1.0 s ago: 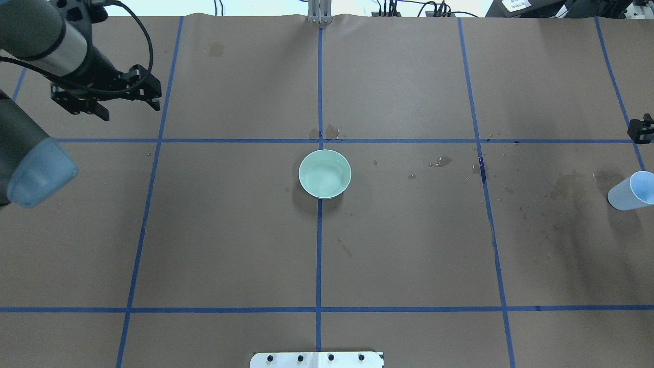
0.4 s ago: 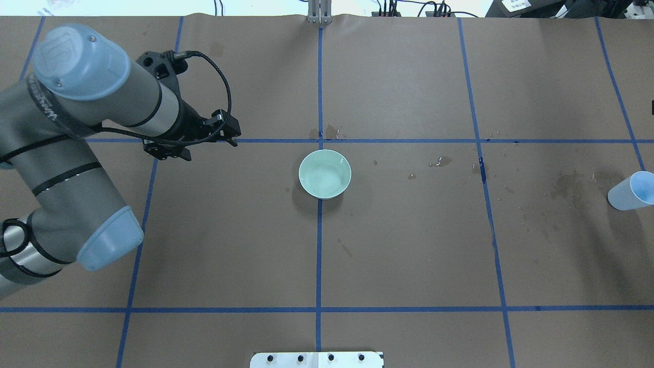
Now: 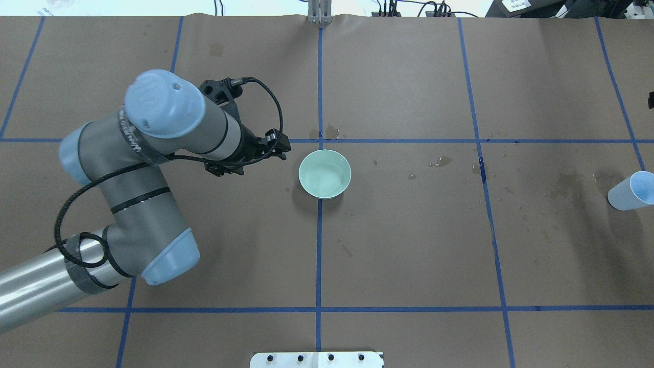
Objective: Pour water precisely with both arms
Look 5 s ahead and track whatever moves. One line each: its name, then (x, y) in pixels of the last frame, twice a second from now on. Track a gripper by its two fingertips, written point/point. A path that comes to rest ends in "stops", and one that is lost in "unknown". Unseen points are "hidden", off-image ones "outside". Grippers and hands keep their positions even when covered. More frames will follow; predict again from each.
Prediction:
pale green bowl: (325, 174) (325, 174) (325, 174) (325, 174) (325, 174) (326, 174) (326, 166) (311, 153) (239, 140) (127, 144) (43, 151)
robot's left gripper: (240, 167)/(279, 154) (270, 187)/(308, 176) (284, 186)/(320, 175) (287, 184)/(318, 175) (294, 182)/(315, 176) (300, 182)/(308, 180) (305, 178)/(306, 178) (293, 158)/(294, 158) (217, 148)/(218, 147) (100, 147)/(101, 147) (15, 154)/(17, 154)
robot's right gripper: (652, 103)/outside (647, 104)/outside (634, 103)/outside (629, 102)/outside stops

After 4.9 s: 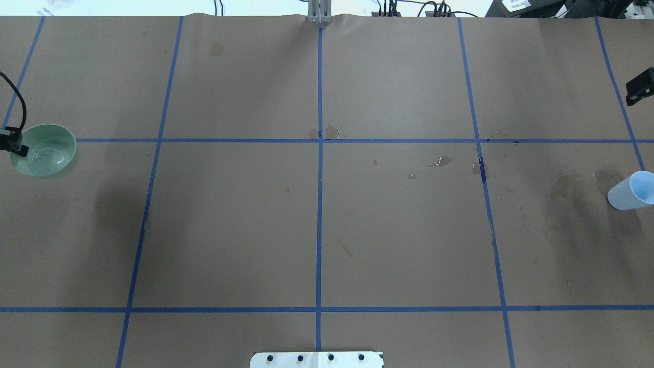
pale green bowl: (44, 150) (36, 157) (29, 163) (21, 170) stops
robot's left gripper: (23, 152)/(24, 152) (2, 162)/(3, 162) outside outside outside/(1, 170) outside/(12, 161) outside/(12, 130) outside outside outside outside
robot's right gripper: (629, 102)/outside (626, 98)/outside (626, 98)/outside (626, 98)/outside (627, 98)/outside (628, 101)/outside (653, 106)/outside outside outside outside outside

